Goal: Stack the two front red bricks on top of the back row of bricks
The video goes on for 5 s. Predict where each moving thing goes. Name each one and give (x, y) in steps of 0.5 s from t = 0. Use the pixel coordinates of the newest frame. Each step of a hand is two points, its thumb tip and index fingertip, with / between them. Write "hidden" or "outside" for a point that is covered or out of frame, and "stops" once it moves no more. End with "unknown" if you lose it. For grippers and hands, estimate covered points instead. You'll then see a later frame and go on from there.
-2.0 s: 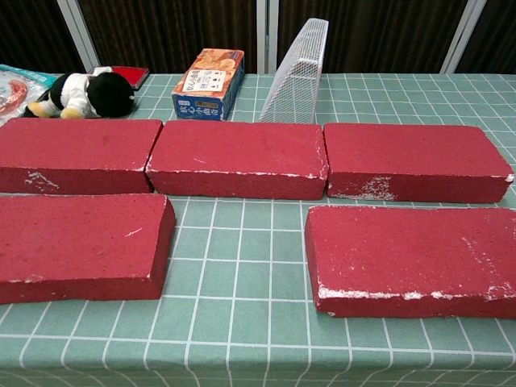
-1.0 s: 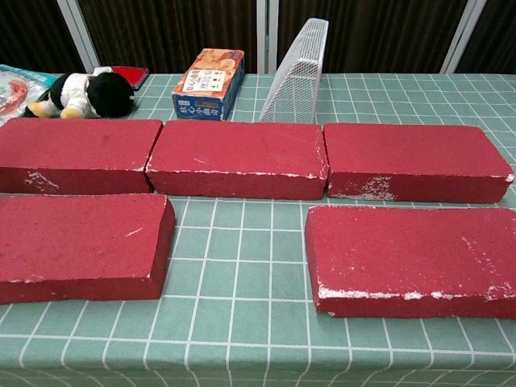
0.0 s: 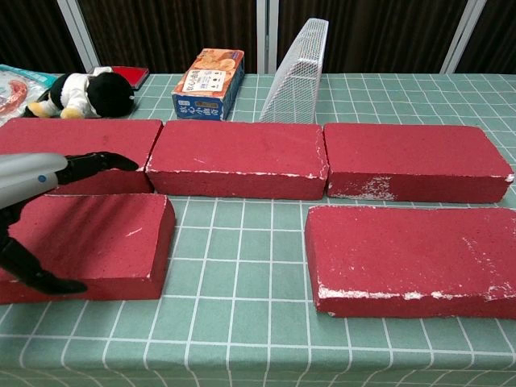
red brick with a thin scratch: (74, 247) (74, 247) (74, 245) (74, 249) (75, 198) (103, 137) (139, 125) (148, 129) (148, 130) stops
left robot hand: (86, 288)/(138, 168) (99, 290)/(152, 185) (92, 297)/(140, 188) (93, 299)/(139, 189) (87, 249)/(139, 140) (125, 179)/(174, 85) (176, 159)/(216, 82) (186, 162)/(223, 86) (187, 163)/(221, 88) (188, 164)/(219, 92) (189, 165)/(220, 93)

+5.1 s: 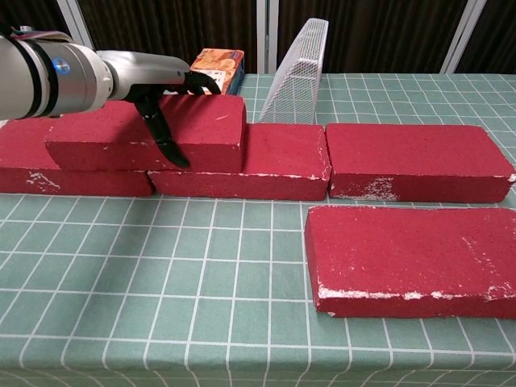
left robot hand: (189, 165)/(220, 94) (188, 167)/(220, 94) (186, 169)/(220, 96) (183, 170)/(220, 97) (184, 170)/(221, 96) (186, 169)/(224, 94) (192, 167)/(229, 90) (206, 168)/(241, 87) (219, 167)/(250, 85) (167, 149)/(200, 57) (96, 127)/(133, 20)

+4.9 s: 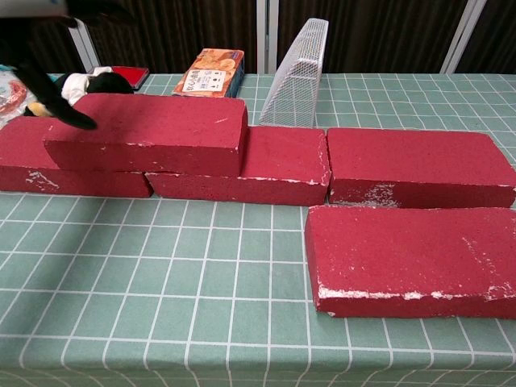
red brick with a chipped white edge: (419, 261) (419, 261) (419, 261) (419, 261) (419, 261) (419, 261) (421, 261) (425, 230) (428, 142) (407, 98) (376, 126)
right robot hand: outside outside (514, 286)/(479, 168) (514, 323)/(425, 198) (489, 318)/(408, 198) (476, 320)/(397, 205) (476, 313)/(402, 197) (484, 282)/(413, 166) (487, 192)/(425, 82) (448, 136)/(397, 45) (404, 156)/(358, 81)

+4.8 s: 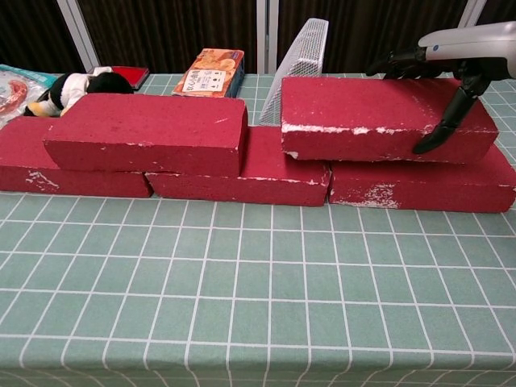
red brick with a thin scratch: (148, 135) (148, 135) (148, 135) (148, 135) (148, 135) (145, 135) (143, 135) (140, 136) stops
red brick with a chipped white edge: (386, 120) (363, 133) (349, 135) (343, 136) (341, 137) (338, 138) (338, 139) (336, 140) stops
right robot hand: (414, 151)/(367, 73) (391, 162)/(347, 88) (377, 164)/(335, 90) (371, 166)/(330, 91) (368, 167)/(328, 93) (366, 168)/(327, 94) (365, 170)/(327, 96) (363, 172)/(324, 97) (362, 170)/(322, 92) (373, 153)/(333, 68) (434, 102)/(402, 4)

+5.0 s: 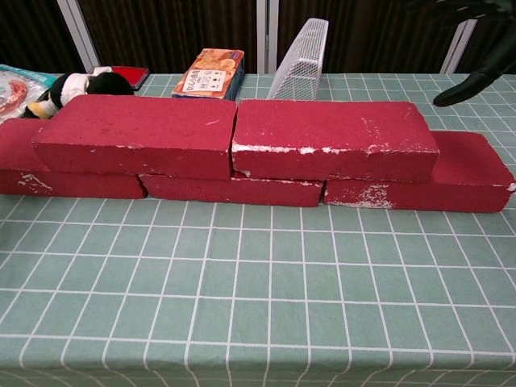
left robot hand: outside (145, 180)/(165, 63) (190, 169)/(211, 58) (201, 163)/(219, 54) (210, 159)/(225, 52) (209, 158)/(224, 51) (211, 157)/(225, 50) (173, 147)/(185, 31) outside outside outside
right robot hand: (434, 102)/(402, 4) outside outside outside outside outside outside outside (498, 121)/(493, 32) (428, 119)/(419, 26) (421, 123)/(410, 31)

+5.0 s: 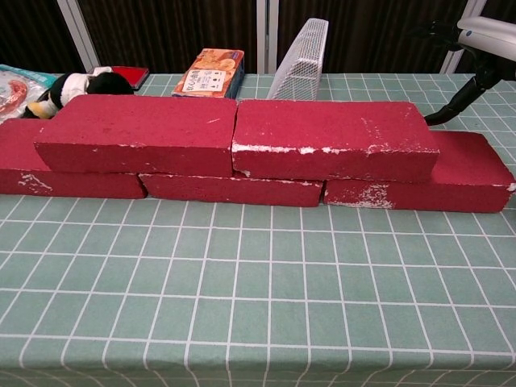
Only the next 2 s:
right robot hand: (421, 123)/(410, 31) (418, 124)/(407, 34) (451, 115)/(443, 27) (502, 102)/(500, 12) outside

